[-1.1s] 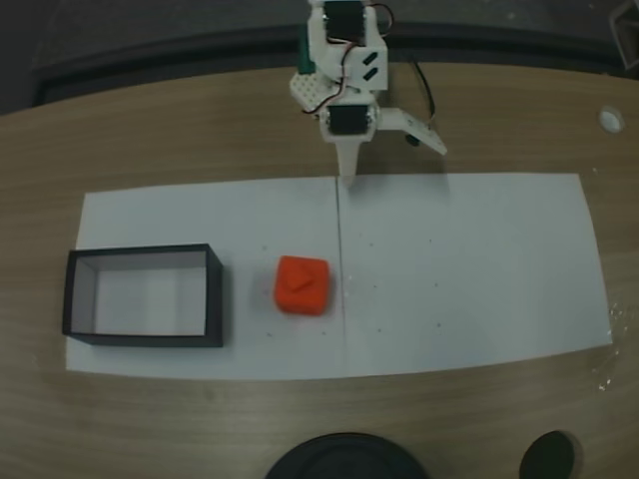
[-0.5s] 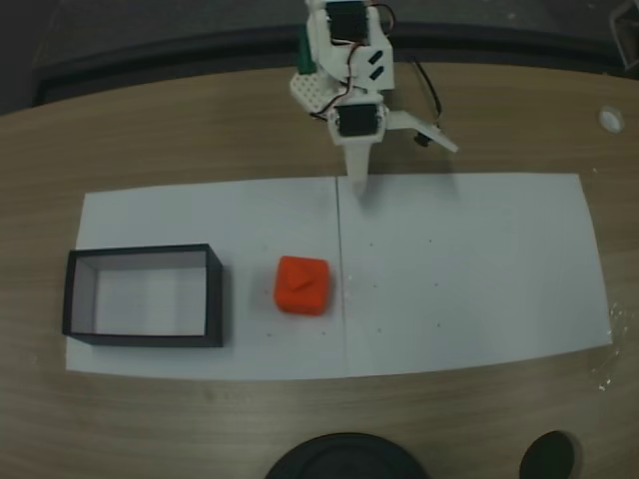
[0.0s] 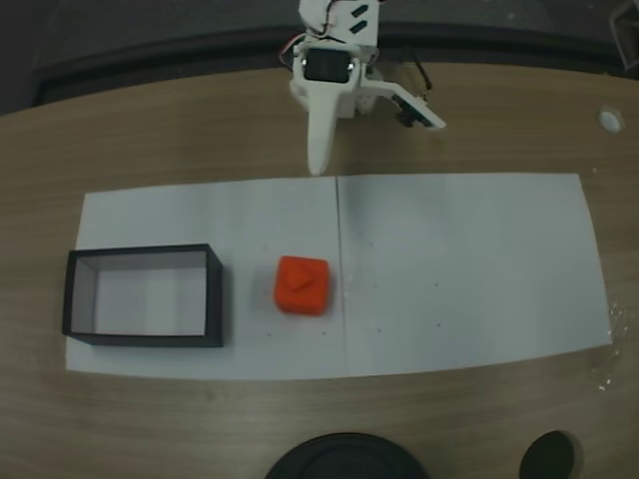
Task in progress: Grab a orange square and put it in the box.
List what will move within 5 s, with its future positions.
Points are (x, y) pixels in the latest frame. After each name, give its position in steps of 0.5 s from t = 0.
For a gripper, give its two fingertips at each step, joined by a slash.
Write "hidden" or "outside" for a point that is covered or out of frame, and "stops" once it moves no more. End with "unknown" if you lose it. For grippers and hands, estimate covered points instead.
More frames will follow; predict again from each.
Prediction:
orange cube: (302, 285) (302, 285) (302, 285) (302, 284) (248, 268) (156, 243) (134, 250) (147, 265) (152, 277) (147, 304) (147, 304)
gripper: (313, 173)/(320, 182) (320, 245)/(323, 210) (294, 291)/(303, 244) (295, 305)/(303, 258) (287, 310)/(292, 284) (91, 253)/(115, 237) (105, 276)/(126, 257) (112, 280)/(141, 252) (123, 284)/(152, 255) (125, 283)/(148, 259) (192, 283)/(192, 283)

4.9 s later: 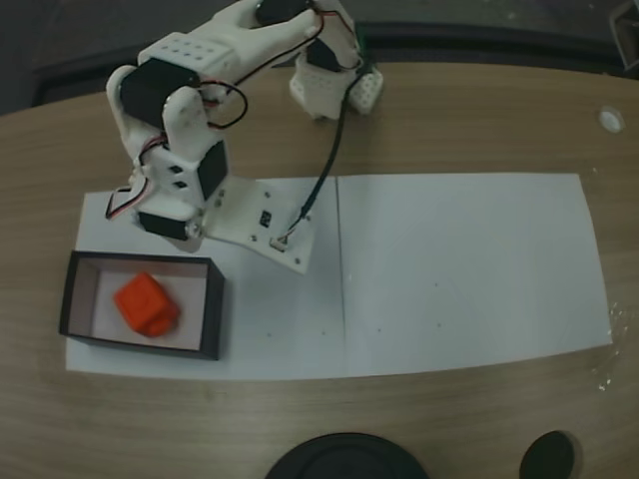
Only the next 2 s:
gripper: (170, 286)/(170, 286) (380, 197)/(380, 197) (377, 114)/(377, 114) (371, 129)/(371, 129) (369, 187)/(369, 187)

